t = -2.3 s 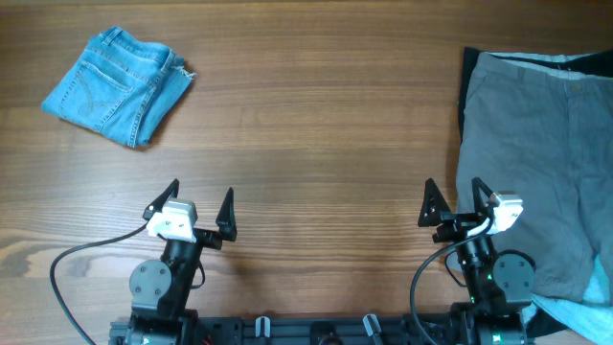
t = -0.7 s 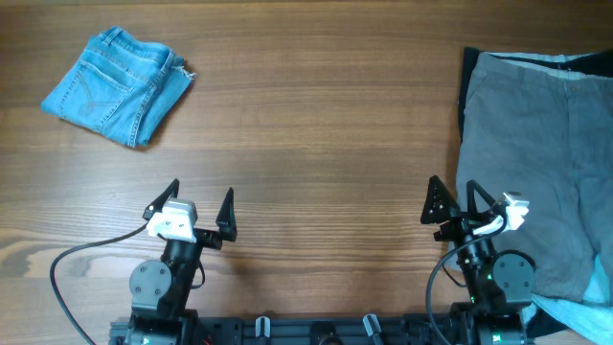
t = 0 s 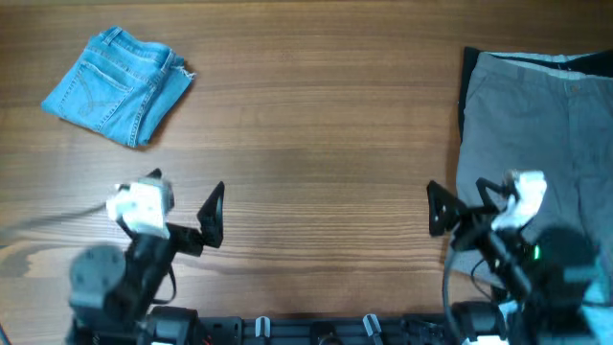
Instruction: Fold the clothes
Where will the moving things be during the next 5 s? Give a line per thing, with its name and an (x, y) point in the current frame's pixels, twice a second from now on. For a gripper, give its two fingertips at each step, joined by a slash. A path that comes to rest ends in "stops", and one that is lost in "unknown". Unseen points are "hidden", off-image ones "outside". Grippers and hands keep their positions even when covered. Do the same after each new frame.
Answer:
grey shorts: (544, 174) (544, 174) (544, 174) (544, 174) (550, 179) (553, 181) (545, 176) (541, 174) (542, 176) (545, 177) (529, 164)
robot's left gripper: (162, 170)/(220, 183) (175, 137)/(231, 143) (185, 132)/(239, 139) (186, 131)/(239, 137) (186, 131)/(240, 137) (186, 131)/(240, 137) (186, 131)/(240, 137) (186, 131)/(240, 137) (186, 130)/(239, 137) (187, 130)/(240, 136) (181, 118)/(236, 125)
robot's right gripper: (430, 183)/(477, 180) (421, 97)/(469, 103) (453, 94)/(491, 111) (466, 110)/(480, 118) (518, 102)/(519, 102) (555, 105)/(558, 107) (575, 117)/(576, 118) (490, 90)/(517, 106) (477, 111)/(483, 113) (513, 126)/(515, 128) (519, 68)/(519, 68)

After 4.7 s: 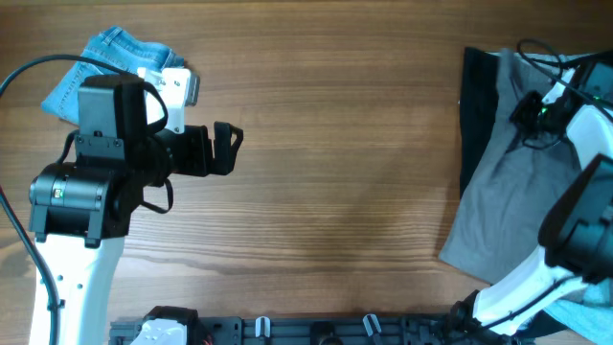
grey shorts: (546, 177) (517, 155) (416, 170) (407, 172) (407, 172) (407, 172) (407, 172) (407, 173) (405, 174) (329, 170) (296, 168)
robot's left gripper: (187, 129)/(240, 135) (155, 103)/(218, 112) (108, 109)/(183, 116) (174, 79)/(232, 84) (266, 103)/(295, 105) (288, 124)/(313, 135) (286, 125)/(311, 138) (278, 123)/(306, 137) (290, 143)/(290, 143) (188, 153)/(189, 153) (206, 91)/(238, 87)
robot's right gripper: (515, 116)/(516, 116) (436, 60)/(436, 60) (266, 180)/(294, 158) (395, 103)/(438, 106) (411, 114)/(451, 125) (405, 123)/(445, 135) stops

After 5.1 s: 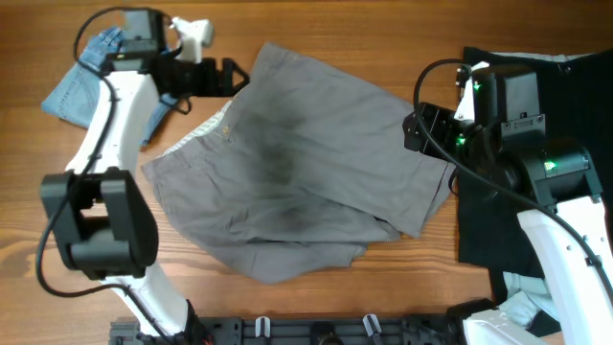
grey shorts: (295, 168) (295, 168) (295, 168) (290, 165) (271, 149) (271, 149) (271, 149) (276, 150) (282, 151) (288, 151) (289, 151)
robot's left gripper: (218, 77)/(250, 78) (247, 72)/(279, 77) (250, 89)/(270, 91) (241, 87)/(241, 87) (167, 50)/(189, 38) (139, 26)/(170, 17) (90, 76)/(142, 73) (102, 99)/(151, 93) (104, 97)/(153, 90) (102, 100)/(152, 92) (104, 111)/(156, 103)
robot's right gripper: (405, 123)/(445, 134) (406, 122)/(447, 134) (406, 123)/(447, 135) (407, 123)/(449, 135) (415, 121)/(454, 133) (393, 105)/(416, 112) (388, 145)/(413, 155) (397, 156)/(397, 156) (424, 135)/(440, 144) (421, 149)/(438, 157) (363, 199)/(382, 197)

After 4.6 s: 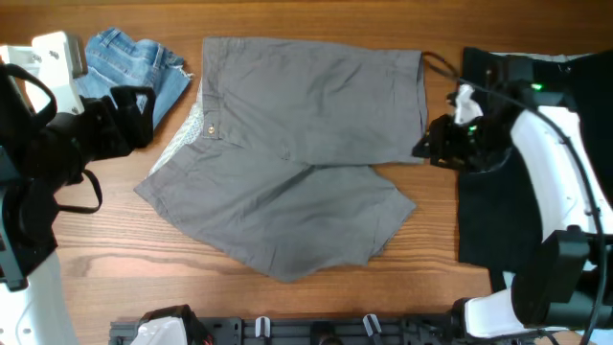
grey shorts: (289, 151) (289, 151) (289, 151) (287, 141) (286, 136) (286, 140) (285, 142) (284, 135) (286, 142) stops
robot's right gripper: (414, 153)/(431, 161) (350, 215)/(372, 210) (338, 259)/(379, 265) (324, 231)/(324, 232) (334, 145)/(347, 153) (342, 202)/(366, 211) (320, 217)/(348, 227) (320, 179)/(322, 180) (320, 179)/(351, 186) (333, 214)/(374, 223) (345, 224)/(347, 225)

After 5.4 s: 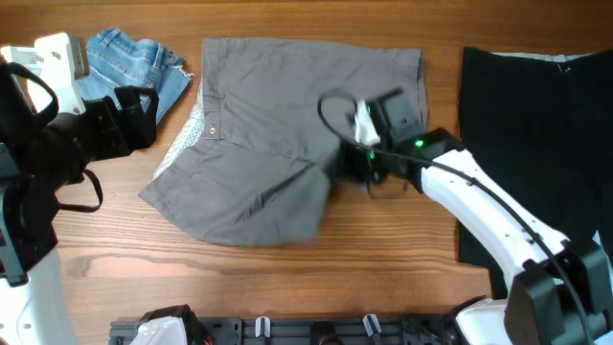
grey shorts: (284, 135) (284, 129) (284, 124) (284, 124) (290, 122) (311, 124) (328, 131) (328, 131) (328, 132) (323, 132) (305, 127)
robot's left gripper: (101, 105)/(156, 96) (101, 105)/(156, 97) (102, 106)/(156, 97) (101, 105)/(156, 97) (103, 104)/(157, 95) (107, 141)/(167, 128) (148, 191)/(193, 173) (201, 242)/(225, 223) (228, 246)/(242, 232) (218, 235)/(218, 235) (165, 198)/(165, 198)
robot's right gripper: (320, 161)/(321, 161) (305, 134)/(341, 141) (311, 169)/(331, 169) (297, 161)/(329, 145) (327, 158)/(328, 158) (407, 175)/(407, 175) (410, 189)/(410, 189) (410, 190)/(410, 190) (410, 190)/(410, 190) (427, 188)/(427, 187) (425, 181)/(425, 180)

